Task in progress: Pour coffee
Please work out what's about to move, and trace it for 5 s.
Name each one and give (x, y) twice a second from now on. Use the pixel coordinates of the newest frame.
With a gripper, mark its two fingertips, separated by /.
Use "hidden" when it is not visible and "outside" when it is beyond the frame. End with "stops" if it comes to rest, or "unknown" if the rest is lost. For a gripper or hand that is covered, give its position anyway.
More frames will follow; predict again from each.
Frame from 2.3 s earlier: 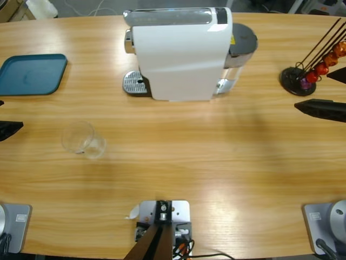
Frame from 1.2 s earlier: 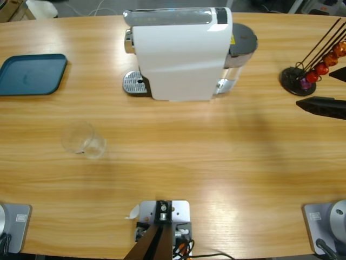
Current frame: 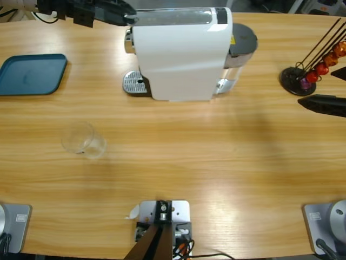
silver coffee machine lever: (168, 17) (169, 16) (206, 4) stops
robot's left gripper: (123, 13)/(123, 13) (122, 10)/(122, 10) outside outside (63, 42)/(91, 68) (62, 51)/(89, 76) (62, 56)/(89, 81) (62, 61)/(89, 86) (62, 62)/(89, 86) (62, 64)/(89, 88) (63, 65)/(89, 89)
robot's right gripper: (317, 102)/outside (317, 102)/outside (317, 102)/outside (341, 78)/outside outside (343, 51)/outside (341, 56)/outside (341, 52)/outside (342, 53)/(345, 54) (345, 49)/outside outside

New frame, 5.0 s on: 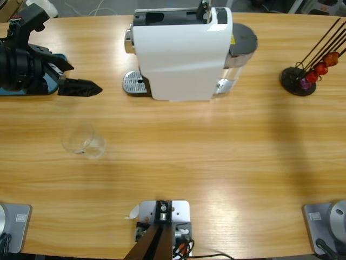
orange coffee capsule: hidden hidden hidden (135, 7) (146, 5) (147, 14) hidden hidden hidden hidden hidden
robot's left gripper: (63, 65)/(89, 89) (44, 65)/(70, 91) (16, 70)/(42, 98) (15, 72)/(40, 99) (15, 72)/(40, 99) (16, 74)/(41, 101) (16, 74)/(41, 101) (16, 74)/(41, 101) (6, 70)/(31, 97) outside/(8, 91) outside/(8, 91)
robot's right gripper: outside (331, 26)/(334, 22) outside (151, 8)/(153, 4) (159, 7)/(161, 2) (158, 19)/(161, 15) (154, 29)/(168, 4) (167, 13)/(174, 1) (165, 45)/(165, 45) outside outside

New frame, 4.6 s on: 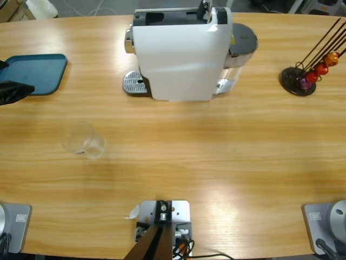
silver coffee machine lever: (207, 4) (203, 3) (183, 4) (168, 9) (168, 12) (168, 14) stops
clear plastic cup: (84, 140) (84, 140) (84, 140) (84, 140) (84, 140) (84, 140) (84, 140) (84, 140) (84, 140) (88, 119) (93, 97)
robot's left gripper: outside/(8, 91) outside/(8, 91) outside/(10, 95) outside/(12, 100) outside/(14, 102) outside/(14, 102) (6, 104)/(27, 133) (34, 138)/(55, 161) (52, 137)/(76, 156) (72, 136)/(85, 145) (73, 127)/(82, 139)
robot's right gripper: outside outside outside outside (141, 8)/(141, 8) (120, 17)/(165, 23) outside outside (232, 10)/(279, 6) (246, 27)/(291, 19) (250, 21)/(295, 14)

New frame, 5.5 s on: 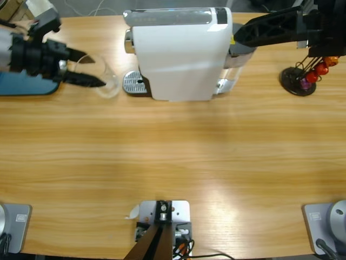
clear plastic cup: (97, 76) (110, 74) (123, 71) (128, 71) stops
robot's left gripper: (85, 65)/(89, 79) (113, 59)/(116, 70) (121, 55)/(124, 66) (123, 50)/(130, 74) (121, 50)/(127, 75) (85, 28)/(95, 59) (61, 82)/(82, 102) (51, 87)/(75, 104) (52, 88)/(76, 106) stops
robot's right gripper: (253, 33)/(294, 30) (255, 31)/(294, 30) (251, 35)/(290, 32) (247, 30)/(286, 28) (247, 30)/(286, 28) outside outside outside outside outside outside

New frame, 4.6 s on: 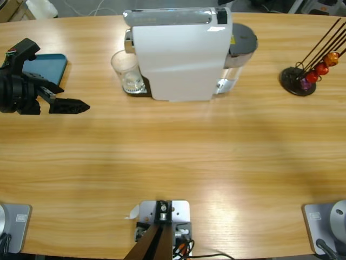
robot's left gripper: (53, 89)/(77, 107) (53, 89)/(77, 107) (54, 90)/(78, 108) (54, 90)/(78, 108) (49, 92)/(70, 116) (37, 100)/(58, 127) (40, 111)/(55, 146) (32, 112)/(51, 144) (26, 106)/(47, 137) (22, 68)/(44, 92) (47, 64)/(69, 86)
robot's right gripper: outside outside (231, 1)/(231, 1) outside (259, 26)/(293, 22) (279, 133)/(299, 106) (272, 111)/(298, 74) (269, 91)/(301, 59) (266, 95)/(299, 64) stops

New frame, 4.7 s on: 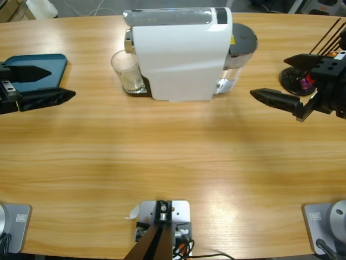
robot's left gripper: (35, 74)/(56, 96) (50, 64)/(72, 87) (52, 64)/(74, 87) (53, 65)/(74, 88) (53, 66)/(74, 90) (52, 66)/(74, 89) (51, 66)/(74, 89) (52, 68)/(74, 91) (52, 68)/(74, 92) (51, 72)/(74, 97) (65, 60)/(85, 84)

